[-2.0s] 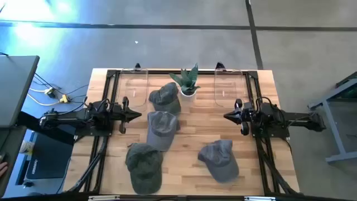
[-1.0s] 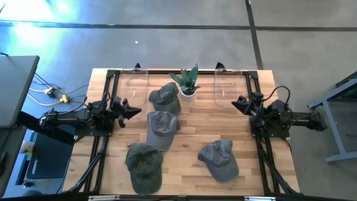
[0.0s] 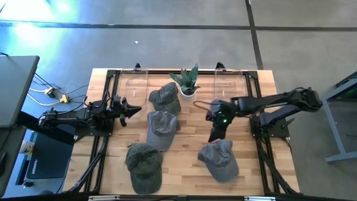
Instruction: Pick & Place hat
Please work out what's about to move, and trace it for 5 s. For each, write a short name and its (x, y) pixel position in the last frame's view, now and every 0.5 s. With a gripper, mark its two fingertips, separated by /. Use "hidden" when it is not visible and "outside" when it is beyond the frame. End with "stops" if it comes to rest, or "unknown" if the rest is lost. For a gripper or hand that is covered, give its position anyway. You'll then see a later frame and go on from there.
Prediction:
blue-grey baseball cap: (219, 161) (219, 161) (219, 163) (213, 171) (194, 136) (194, 130) (194, 135) (191, 136) (188, 133) (186, 131) (194, 134)
robot's left gripper: (141, 109)/(141, 109) (142, 111)/(142, 111) (142, 110)/(142, 110) (157, 112)/(157, 112) (178, 107)/(178, 108) (194, 112)/(192, 123) (189, 127)/(183, 134) (177, 133)/(177, 133) (179, 123)/(179, 124) (181, 115)/(181, 115) (178, 115)/(177, 116)
robot's right gripper: (209, 142)/(210, 139) (219, 140)/(224, 135) (225, 148)/(229, 144) (213, 155)/(213, 155) (201, 135)/(201, 135) (198, 125)/(198, 125) (200, 127)/(199, 127) (206, 136)/(206, 136) (205, 130)/(200, 127) (204, 137)/(197, 132) (203, 131)/(203, 131)

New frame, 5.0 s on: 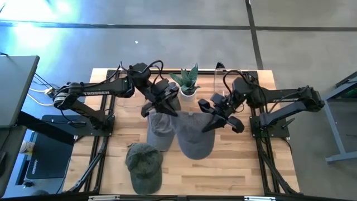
blue-grey baseball cap: (194, 134) (194, 131) (193, 132) (190, 129) (188, 129) (188, 128) (190, 122) (211, 102) (224, 85) stops
robot's left gripper: (178, 115)/(177, 116) (188, 120)/(179, 126) (174, 127)/(167, 130) (171, 126)/(170, 126) (177, 123)/(177, 123) (181, 121)/(181, 121) (185, 115)/(183, 116) (182, 98)/(178, 102) (181, 100)/(177, 105) (183, 102)/(179, 107) (183, 100)/(180, 105)
robot's right gripper: (203, 131)/(203, 131) (200, 127)/(200, 127) (207, 125)/(207, 125) (208, 126)/(207, 126) (205, 122)/(199, 116) (201, 123)/(195, 117) (197, 119)/(196, 118) (215, 98)/(215, 98) (225, 76)/(225, 76) (224, 80)/(223, 79) (226, 82)/(226, 78)

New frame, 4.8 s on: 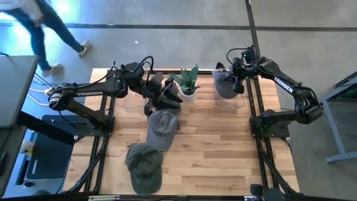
blue-grey baseball cap: (226, 84) (226, 85) (227, 85) (228, 85) (228, 86) (228, 89) (227, 88) (227, 87) (227, 88) (228, 91) (229, 94)
robot's right gripper: (224, 80)/(225, 78) (228, 81)/(229, 76) (226, 79)/(226, 77) (227, 75)/(227, 73) (227, 80)/(227, 79) (227, 83)/(227, 82) (224, 75)/(223, 73) (226, 74)/(225, 69) (226, 77)/(227, 72) (233, 91)/(233, 90) (230, 87)/(230, 82)

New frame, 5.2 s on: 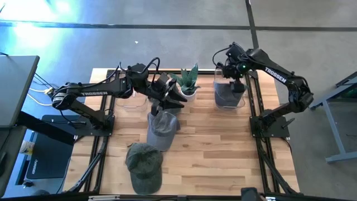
blue-grey baseball cap: (229, 94) (229, 95) (229, 98) (228, 99) (227, 94) (226, 91) (227, 105) (227, 109) stops
robot's left gripper: (187, 102)/(184, 107) (184, 107)/(179, 112) (183, 85)/(180, 91) stops
robot's right gripper: (228, 86)/(227, 78) (230, 95)/(230, 91) (235, 108)/(235, 107) (236, 113)/(236, 109) (235, 97)/(235, 96) (235, 94)/(235, 94) (234, 121)/(234, 121) (233, 125)/(232, 118) (229, 118)/(229, 112) (218, 105)/(219, 104) (237, 116)/(237, 116)

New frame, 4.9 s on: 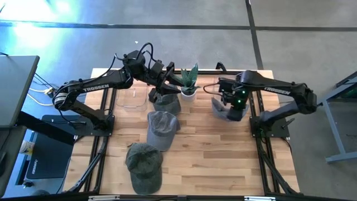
dark green baseball cap: (144, 168) (144, 168) (144, 168) (144, 168) (144, 168) (144, 168) (144, 168) (144, 168) (144, 169) (145, 173) (151, 165)
robot's left gripper: (184, 86)/(181, 92) (185, 86)/(182, 92) (185, 85)/(182, 91) (185, 85)/(182, 91) (185, 86)/(182, 91) (168, 108)/(166, 112) (139, 138)/(140, 142) (137, 152)/(138, 157) (137, 147)/(138, 159) (135, 164)/(135, 165) (147, 162)/(147, 162)
robot's right gripper: (236, 116)/(236, 116) (227, 111)/(227, 111) (222, 109)/(222, 109) (245, 114)/(245, 114) (241, 105)/(241, 105) (206, 91)/(206, 91) (193, 112)/(193, 111) (195, 124)/(195, 124) (189, 119)/(189, 119) (189, 130)/(189, 130) (176, 143)/(174, 137)

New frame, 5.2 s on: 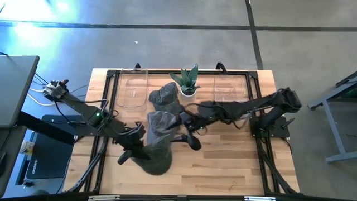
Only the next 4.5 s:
dark green baseball cap: (155, 157) (158, 152) (161, 154) (165, 156) (168, 158) (165, 159) (163, 157) (166, 155) (170, 155) (170, 158)
robot's left gripper: (150, 159)/(150, 159) (154, 154)/(154, 155) (158, 145)/(157, 150) (171, 139)/(168, 152) (159, 161)/(156, 164) (156, 159)/(156, 159) (152, 150)/(152, 150) (156, 146)/(153, 149) (169, 133)/(164, 145) (154, 164)/(145, 170)
robot's right gripper: (170, 141)/(166, 130) (165, 150)/(158, 140) (173, 156)/(172, 155) (176, 147)/(176, 147) (184, 150)/(183, 150) (185, 155)/(179, 150) (193, 162)/(184, 157) (188, 160)/(187, 159) (182, 154)/(182, 154) (193, 158)/(193, 158)

